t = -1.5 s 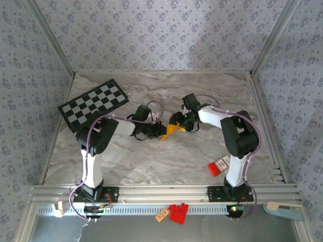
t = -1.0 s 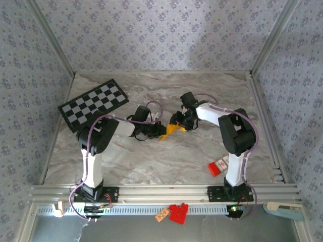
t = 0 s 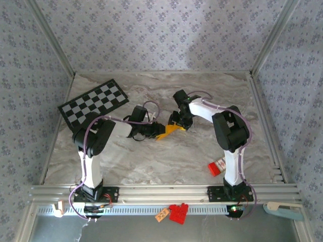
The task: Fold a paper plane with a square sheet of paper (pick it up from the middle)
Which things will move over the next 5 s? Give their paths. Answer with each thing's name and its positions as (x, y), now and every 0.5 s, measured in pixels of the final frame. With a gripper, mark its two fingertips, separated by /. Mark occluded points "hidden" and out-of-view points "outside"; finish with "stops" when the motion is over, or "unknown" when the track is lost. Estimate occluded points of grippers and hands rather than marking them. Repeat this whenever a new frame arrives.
robot's left gripper: (165, 134)/(167, 132) (163, 133)/(166, 132) (159, 131)/(163, 128) (159, 135)/(164, 134) (158, 136)/(164, 136) (158, 137)/(162, 136) (158, 137)/(161, 136) (158, 129)/(162, 128) (165, 133)/(168, 132) (165, 134)/(167, 134) (164, 135)/(165, 134)

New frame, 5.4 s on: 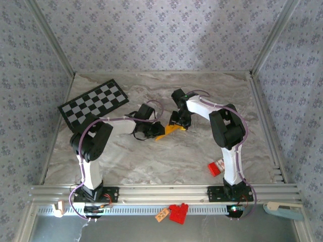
robot's left gripper: (163, 134)/(164, 134) (162, 135)/(164, 134) (162, 135)/(163, 135) (162, 135)/(163, 135) (162, 135)/(163, 135) (162, 135)/(163, 134) (162, 132)/(165, 131) (162, 134)/(163, 134) (160, 135)/(162, 134) (158, 136)/(158, 135) (152, 140)/(153, 140)
robot's right gripper: (174, 128)/(182, 131) (174, 129)/(182, 131) (173, 123)/(182, 126) (170, 121)/(175, 123) (166, 128)/(168, 128) stops

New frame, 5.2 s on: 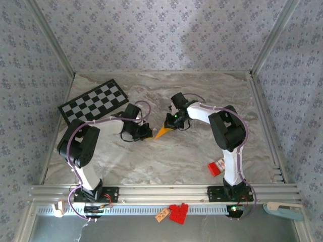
robot's left gripper: (152, 137)/(153, 137) (162, 133)/(162, 133) (160, 136)/(160, 136) (153, 143)/(153, 143) (157, 137)/(157, 137) stops
robot's right gripper: (167, 129)/(167, 129) (167, 129)/(167, 129) (167, 129)/(167, 129) (166, 129)/(166, 129) (163, 131)/(163, 131) (163, 131)/(163, 131) (167, 127)/(167, 127) (170, 125)/(170, 125) (171, 125)/(171, 125) (173, 122)/(173, 122) (183, 112)/(183, 112)

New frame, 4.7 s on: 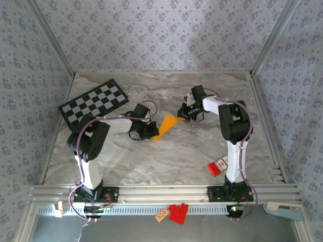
robot's left gripper: (158, 136)/(158, 136) (158, 136)/(158, 136) (158, 136)/(158, 136) (163, 127)/(163, 127) (166, 131)/(166, 131) (162, 136)/(162, 136) (157, 135)/(157, 135) (159, 134)/(159, 134) (158, 135)/(158, 135) (158, 135)/(158, 135) (158, 130)/(160, 128)
robot's right gripper: (178, 117)/(178, 117) (180, 112)/(180, 112) (167, 126)/(167, 126) (167, 126)/(167, 126) (167, 126)/(167, 126) (167, 127)/(167, 127) (167, 126)/(167, 127) (167, 125)/(167, 125) (163, 129)/(163, 129) (174, 122)/(174, 122) (183, 110)/(185, 112)

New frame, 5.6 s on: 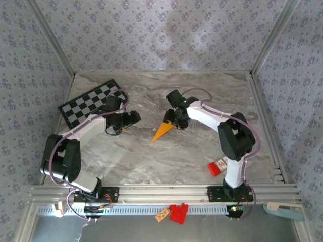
orange paper plane: (165, 127) (164, 127) (164, 127) (162, 128) (157, 128) (152, 129) stops
robot's left gripper: (126, 128)/(138, 120) (117, 131)/(132, 123) (117, 131)/(132, 124) (117, 131)/(131, 124) (114, 130)/(127, 121) (115, 131)/(127, 121) (130, 133)/(138, 125) (140, 132)/(144, 129) (142, 129)/(142, 129) (138, 130)/(141, 127) (146, 132)/(150, 129)
robot's right gripper: (167, 122)/(178, 126) (163, 124)/(174, 128) (167, 126)/(174, 129) (170, 127)/(171, 127) (155, 115)/(156, 115) (150, 122)/(150, 122) (154, 126)/(156, 126) (155, 126)/(155, 126) (156, 125)/(156, 126) stops

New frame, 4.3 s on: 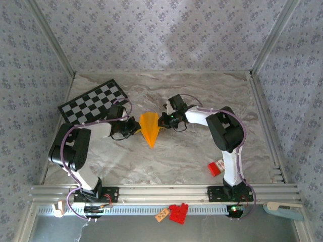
orange paper plane: (150, 128) (150, 128) (150, 128) (150, 129) (150, 130) (150, 130) (150, 131) (150, 127) (154, 113) (156, 111) (156, 111)
robot's left gripper: (141, 129)/(141, 128) (141, 128)/(145, 125) (146, 135)/(151, 132) (147, 136)/(152, 133) (151, 136)/(157, 132) (150, 137)/(154, 135) (149, 136)/(152, 135) (151, 133)/(151, 133) (153, 115)/(153, 115) (155, 114)/(156, 114) (153, 116)/(157, 116)
robot's right gripper: (158, 126)/(158, 126) (158, 125)/(158, 125) (158, 125)/(158, 125) (157, 125)/(157, 125) (155, 125)/(155, 125) (155, 125)/(155, 125) (155, 125)/(155, 125) (157, 120)/(162, 122) (180, 106)/(190, 109) (184, 106)/(194, 110) (184, 108)/(193, 111)

